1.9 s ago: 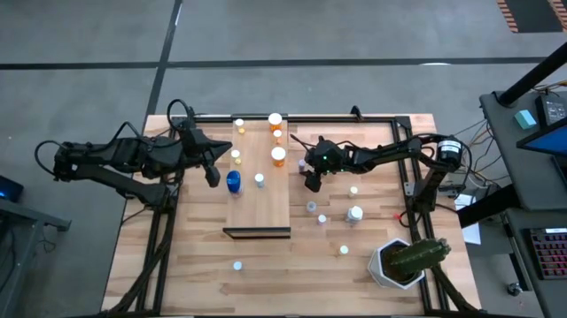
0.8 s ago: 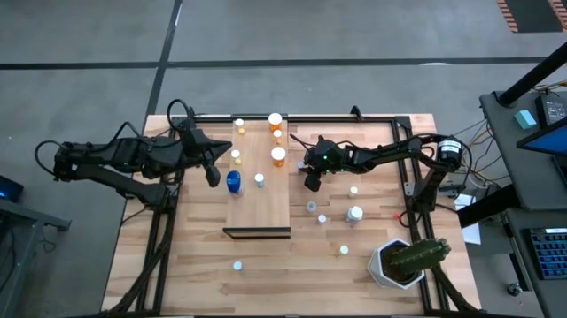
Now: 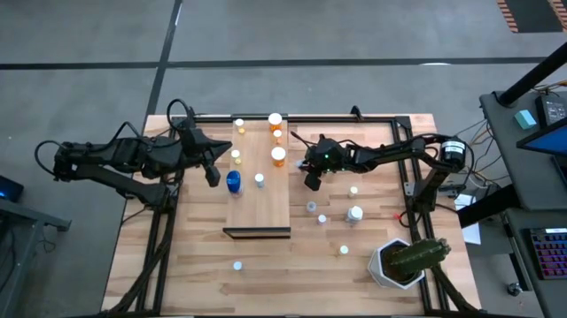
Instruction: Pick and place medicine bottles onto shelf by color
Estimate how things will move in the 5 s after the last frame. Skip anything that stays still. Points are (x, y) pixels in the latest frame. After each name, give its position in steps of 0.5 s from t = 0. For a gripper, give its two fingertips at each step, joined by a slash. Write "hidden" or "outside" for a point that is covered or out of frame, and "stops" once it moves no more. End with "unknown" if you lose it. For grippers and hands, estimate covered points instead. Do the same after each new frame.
purple bottle with white cap: (300, 165) (307, 167) (307, 168) (304, 168) (301, 168) (300, 163) (301, 157) (283, 164) (275, 167) stops
robot's left gripper: (232, 143)/(232, 143) (231, 142)/(231, 142) (231, 142)/(231, 142) (231, 142)/(231, 142) (231, 141)/(231, 141) (232, 138)/(232, 139) (243, 140)/(243, 141) (262, 150)/(265, 165) (271, 157)/(272, 174) (274, 157)/(275, 168) (275, 161)/(276, 167)
robot's right gripper: (300, 166)/(301, 163) (306, 169)/(307, 166) (309, 169)/(310, 167) (304, 171)/(308, 163) (303, 173)/(306, 167) (303, 161)/(304, 158) (304, 161)/(304, 157) (285, 171)/(285, 165) (277, 174)/(277, 167) stops

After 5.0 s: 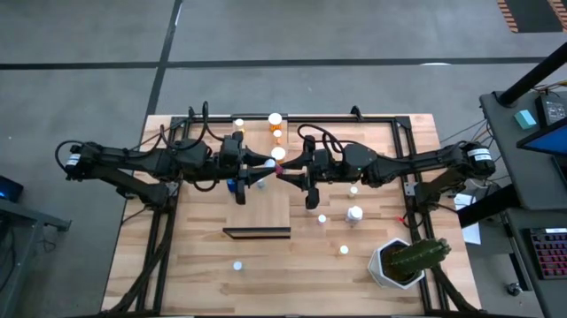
purple bottle with white cap: (274, 166) (260, 170) (254, 203) (267, 203) (270, 201) (271, 201) (265, 210) (263, 216) stops
robot's left gripper: (275, 161)/(276, 167) (262, 165)/(263, 172) (258, 202)/(259, 208) (270, 199)/(272, 205) (273, 197)/(275, 203) (275, 196)/(277, 202) (267, 208)/(269, 214) (264, 212)/(266, 217) (265, 211)/(268, 219) (260, 210)/(263, 220) (251, 201)/(252, 212)
robot's right gripper: (277, 174)/(277, 167) (282, 178)/(282, 164) (286, 175)/(287, 162) (286, 176)/(287, 163) (287, 178)/(288, 165) (287, 178)/(288, 165) (287, 178)/(288, 165) (287, 178)/(288, 165) (287, 178)/(288, 165) (290, 180)/(292, 169) (309, 188)/(317, 184)

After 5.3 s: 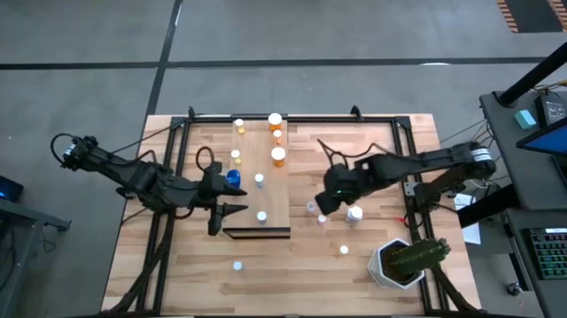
clear plastic bottle: (311, 208) hidden hidden hidden hidden hidden hidden (307, 208) (305, 216) (304, 222) (303, 224)
robot's left gripper: (247, 195)/(248, 206) (236, 182)/(236, 194) (227, 170)/(227, 182) (230, 170)/(230, 182) (225, 166)/(225, 178) (223, 156)/(225, 167) stops
robot's right gripper: (326, 206)/(336, 201) (310, 207)/(321, 202) (305, 208)/(315, 204) (307, 208)/(313, 205) (318, 197)/(324, 193) (290, 173)/(294, 169) (308, 172)/(310, 168) (310, 191)/(312, 186) (306, 217)/(309, 204) (302, 227)/(304, 215) (302, 231)/(303, 218)

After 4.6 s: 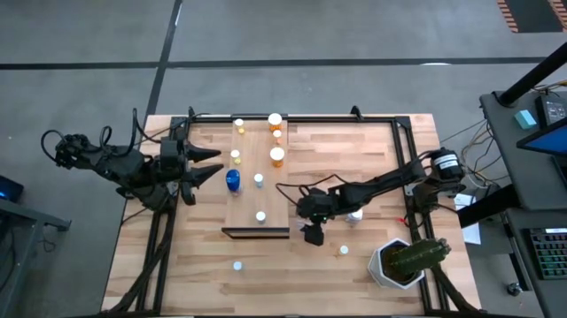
pink bottle with white cap: (322, 219) (322, 219) (322, 219) (322, 219) (322, 219) (323, 219) (325, 218) (329, 219) (332, 219) stops
robot's right gripper: (301, 230)/(302, 217) (303, 232)/(304, 220) (306, 223)/(307, 212) (293, 216)/(296, 206) (292, 224)/(294, 213) (296, 228)/(296, 217) (303, 217)/(304, 207) (287, 218)/(287, 208) (287, 220)/(288, 214) (304, 214)/(304, 211) (300, 214)/(303, 207)

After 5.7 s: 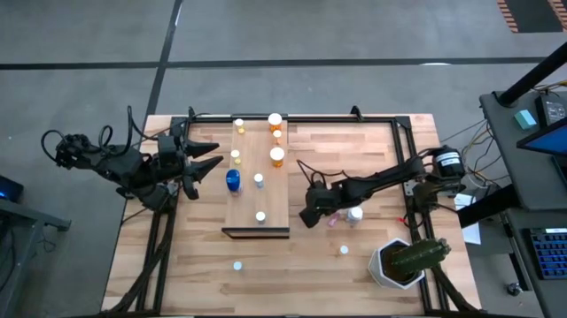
clear plastic bottle: hidden hidden hidden hidden (277, 183) (274, 180) (268, 170) (270, 147) (272, 125) (274, 102) (270, 105)
robot's left gripper: (220, 145)/(223, 156) (219, 145)/(223, 156) (220, 145)/(223, 156) (236, 154)/(241, 167) (259, 159)/(265, 178) (260, 161)/(267, 180) (263, 160)/(269, 178) (262, 159)/(269, 176) (234, 125)/(248, 141) (257, 116)/(271, 129) (258, 108)/(272, 120)
robot's right gripper: (306, 215)/(317, 207) (314, 215)/(319, 211) (308, 190)/(314, 186) (290, 183)/(294, 182) (266, 179)/(269, 184) (263, 172)/(266, 179) (260, 161)/(262, 168) (258, 161)/(260, 168) (273, 100)/(275, 103) (272, 94)/(276, 93) (270, 93)/(274, 90)

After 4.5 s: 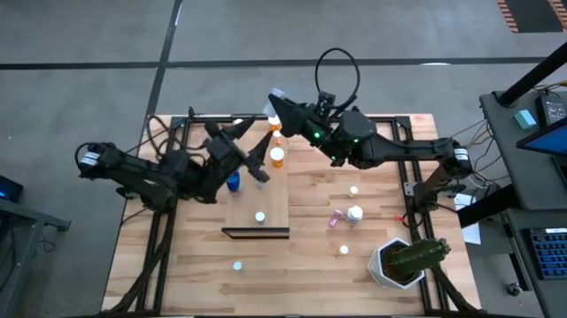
clear plastic bottle: (274, 102) (270, 105) (267, 108) (264, 110) (264, 109) (258, 112) (229, 110) hidden hidden hidden hidden
robot's left gripper: (257, 116)/(271, 129) (258, 108)/(272, 120) (259, 112)/(273, 128) (258, 109)/(273, 124) (260, 112)/(268, 118) (252, 114)/(260, 121) (226, 120)/(231, 127) (222, 142)/(226, 147) (236, 138)/(240, 144) (240, 141)/(244, 147) (241, 141)/(245, 148)
robot's right gripper: (272, 94)/(276, 93) (270, 93)/(274, 90) (269, 94)/(271, 93) (261, 103)/(263, 102) (262, 102)/(264, 100) (268, 101)/(273, 97) (297, 107)/(306, 103) (289, 123)/(299, 118) (287, 133)/(298, 128) stops

